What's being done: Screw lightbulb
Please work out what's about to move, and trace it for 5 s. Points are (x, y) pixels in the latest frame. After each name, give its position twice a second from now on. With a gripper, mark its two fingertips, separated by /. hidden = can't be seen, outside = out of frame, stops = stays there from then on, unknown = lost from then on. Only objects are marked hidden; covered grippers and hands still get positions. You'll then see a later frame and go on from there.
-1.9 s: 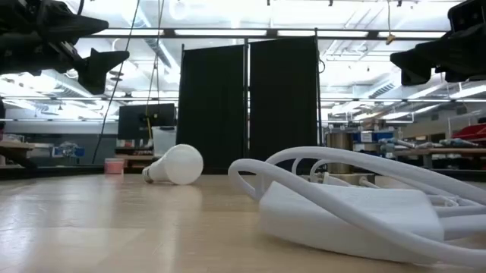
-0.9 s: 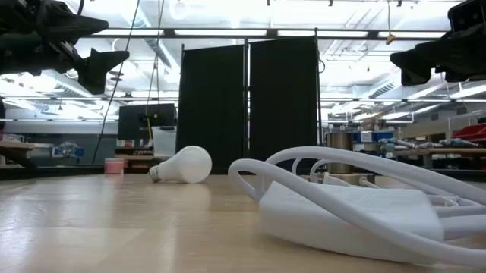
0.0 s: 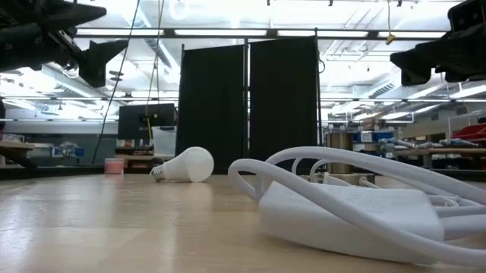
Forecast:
white light bulb: (185, 165) (185, 165) (180, 165) (177, 165) (182, 165) (185, 165) (183, 165) (181, 165) (183, 165) (195, 165) (202, 165)
robot's left gripper: (127, 42)/(105, 10) (129, 40)/(114, 11) (130, 42)/(117, 15) (136, 57)/(125, 34) (149, 71)/(143, 55) (162, 78)/(159, 67) (177, 91)/(173, 85) (161, 148)/(147, 158) (180, 163)/(165, 178) (191, 164)/(182, 173) (192, 166)/(186, 171)
robot's right gripper: (416, 50)/(391, 58) (392, 64)/(378, 64) (380, 66)/(373, 66) (399, 5)/(382, 28) (396, 4)/(379, 28) (340, 14)/(334, 31) (308, 25)/(306, 39) (299, 14)/(295, 28) (298, 10)/(294, 25) (295, 7)/(291, 23) (292, 5)/(289, 22)

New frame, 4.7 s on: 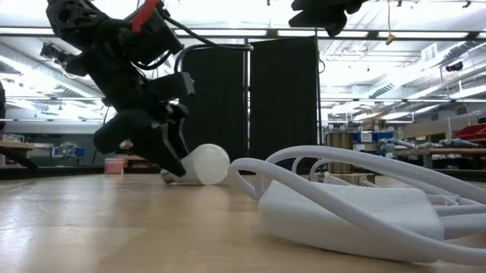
white light bulb: (200, 165) (204, 165) (216, 165) (218, 166) (219, 166) (219, 166) (219, 166) (223, 165) (227, 165) (237, 162) (251, 138)
robot's left gripper: (192, 165)/(186, 172) (192, 165)/(186, 171) (206, 154)/(203, 158) (217, 141)/(217, 144) (220, 137)/(220, 140) (216, 120)/(217, 122) (204, 120)/(206, 118) (205, 147)/(210, 147) (221, 172)/(227, 179) (236, 176)/(240, 182) (248, 161)/(253, 165)
robot's right gripper: (295, 8)/(291, 24) (292, 3)/(288, 20) (291, 3)/(289, 20) (291, 3)/(289, 20) (291, 3)/(289, 20) (290, 1)/(288, 18) (290, 1)/(287, 19) (290, 2)/(287, 18) (290, 2)/(287, 18) (291, 3)/(288, 19) (306, 12)/(302, 27)

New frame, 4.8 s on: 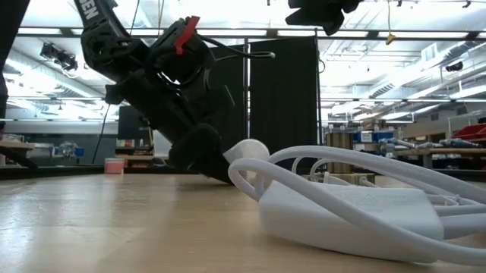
white light bulb: (240, 160) (267, 104) (286, 88) (305, 72) (319, 66) (328, 72) (338, 72) (340, 73) (341, 74) (343, 79) (345, 85)
robot's left gripper: (238, 175)/(241, 181) (271, 118)/(278, 117) (311, 88)/(321, 85) (319, 77)/(329, 74) (323, 87)/(334, 85) (330, 87)/(342, 85) (334, 90)/(346, 88) (332, 91)/(344, 88) (332, 93)/(343, 91) (329, 101)/(345, 99) (327, 121)/(344, 121)
robot's right gripper: (292, 5)/(288, 21) (326, 22)/(325, 37) (344, 28)/(342, 50) (338, 40)/(346, 65) (318, 47)/(335, 77) (314, 72)/(335, 93) (317, 79)/(332, 96) (319, 80)/(333, 96) (320, 80)/(334, 97) (325, 84)/(339, 100) (329, 87)/(343, 102)

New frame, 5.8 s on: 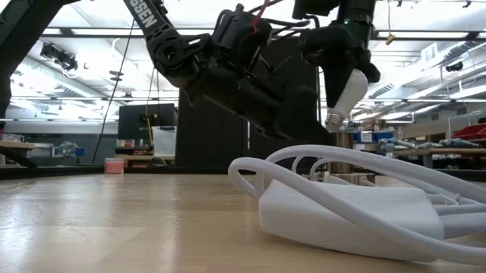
white light bulb: (347, 96) (348, 98) (345, 102) (340, 107) stops
robot's left gripper: (317, 136)/(334, 137) (310, 155)/(326, 156) (307, 165)/(322, 166) (310, 165)/(322, 167) (309, 165)/(322, 166) (308, 163)/(321, 166) (306, 159)/(318, 162) (314, 147)/(327, 146) (314, 149)/(327, 148) (320, 148)/(329, 149) (327, 136)/(338, 136)
robot's right gripper: (334, 106)/(345, 113) (337, 110)/(347, 116) (336, 114)/(344, 120) (332, 122)/(330, 127) (324, 123)/(320, 128) (319, 113)/(315, 121) (314, 108)/(313, 114) (310, 58)/(315, 68) (329, 72)/(334, 79) (316, 71)/(321, 79) (315, 80)/(319, 86)

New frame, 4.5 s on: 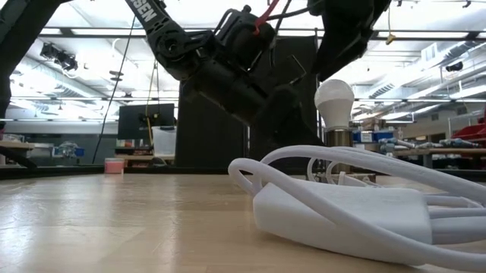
white light bulb: (335, 108) (338, 108) (345, 110) (347, 109) stops
robot's left gripper: (320, 148)/(329, 149) (327, 136)/(338, 136) (321, 136)/(330, 136) (317, 132)/(326, 130) (315, 112)/(320, 105) (309, 118)/(313, 117) (301, 110)/(311, 108) (306, 130)/(320, 128) (318, 140)/(333, 138) (339, 153)/(359, 152) (338, 149)/(357, 149)
robot's right gripper: (316, 71)/(321, 79) (315, 80)/(319, 86) (326, 89)/(330, 92) (320, 83)/(326, 89) (315, 80)/(322, 86) (320, 58)/(330, 64) (357, 45)/(365, 53) (375, 78)/(382, 84) (378, 110)/(386, 116) (378, 137)/(384, 144) (371, 143)/(377, 151)

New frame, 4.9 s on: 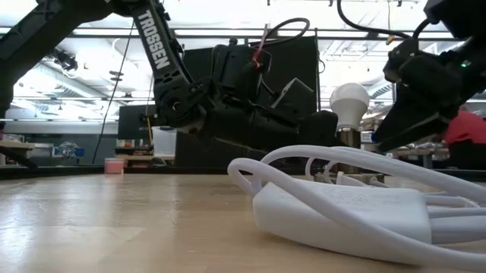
white light bulb: (349, 110) (349, 110) (342, 109) (340, 110) (339, 110) (345, 108) (348, 107) (351, 105) stops
white power cord with inline switch: (352, 209) (352, 209) (352, 209) (355, 208) (362, 207) (350, 210) (343, 212) (333, 213) (326, 214) (322, 214) (322, 214)
robot's left gripper: (337, 150)/(357, 150) (340, 147)/(357, 147) (343, 150)/(358, 149) (338, 151)/(353, 152) (341, 153)/(355, 154) (347, 153)/(360, 155) (351, 153)/(362, 155) stops
robot's right gripper: (374, 140)/(380, 149) (352, 144)/(356, 153) (345, 147)/(349, 156) (356, 145)/(359, 154) (363, 120)/(364, 128) (362, 111)/(363, 120) (362, 102)/(356, 113) (378, 112)/(355, 119) (378, 111)/(351, 115) (401, 104)/(367, 112) (388, 106)/(353, 114)

